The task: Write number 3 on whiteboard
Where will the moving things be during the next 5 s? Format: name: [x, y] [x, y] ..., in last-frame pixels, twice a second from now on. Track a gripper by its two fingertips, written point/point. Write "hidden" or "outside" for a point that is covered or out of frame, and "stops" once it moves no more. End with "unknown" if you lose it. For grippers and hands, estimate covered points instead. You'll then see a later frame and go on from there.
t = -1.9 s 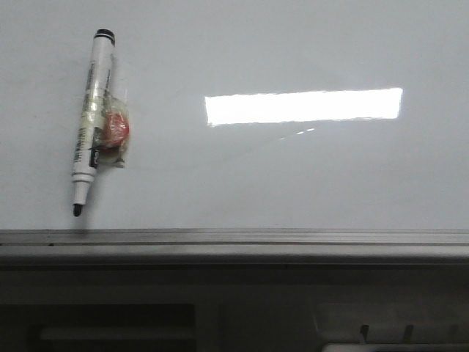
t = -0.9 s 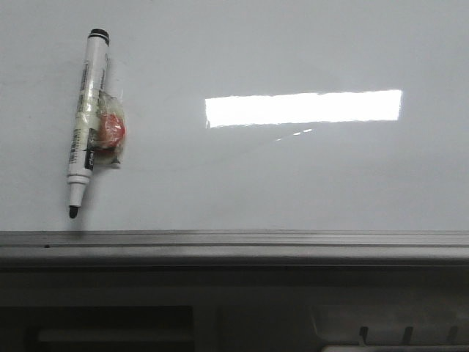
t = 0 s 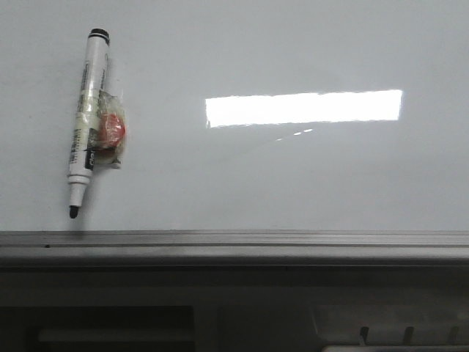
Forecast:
white marker with taped red magnet: [92, 122] [92, 122] [92, 122] [92, 122] [92, 122] [92, 122] [100, 45] hidden hidden hidden hidden
left gripper: outside outside outside outside outside [107, 176]/[73, 185] [107, 98]/[76, 104] outside outside outside outside

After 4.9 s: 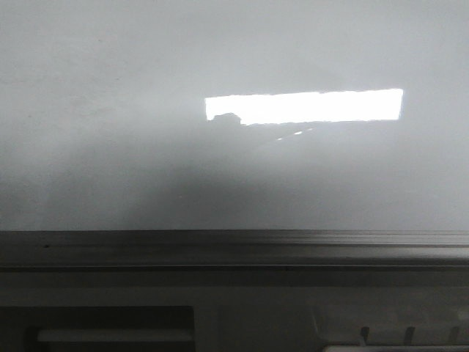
white marker with taped red magnet: hidden hidden hidden hidden [222, 5] [252, 12] [271, 26] [278, 51] [270, 70] [251, 56] hidden
right gripper: outside outside outside outside outside outside outside [283, 21]/[304, 22] [272, 38]/[294, 40] [252, 21]/[274, 22] outside

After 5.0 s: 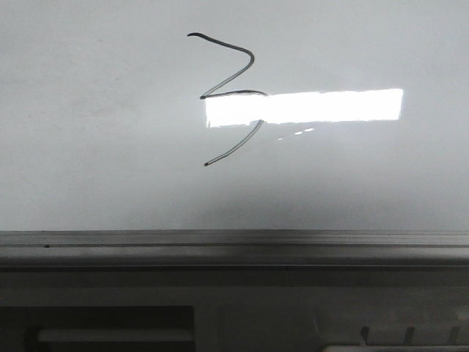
white marker with taped red magnet: hidden hidden hidden hidden hidden hidden hidden [75, 28] [97, 53] [95, 56] [93, 58]
left gripper: outside outside outside outside outside outside outside [85, 64]/[63, 76] [111, 107]/[85, 115] [135, 98]/[86, 117] outside

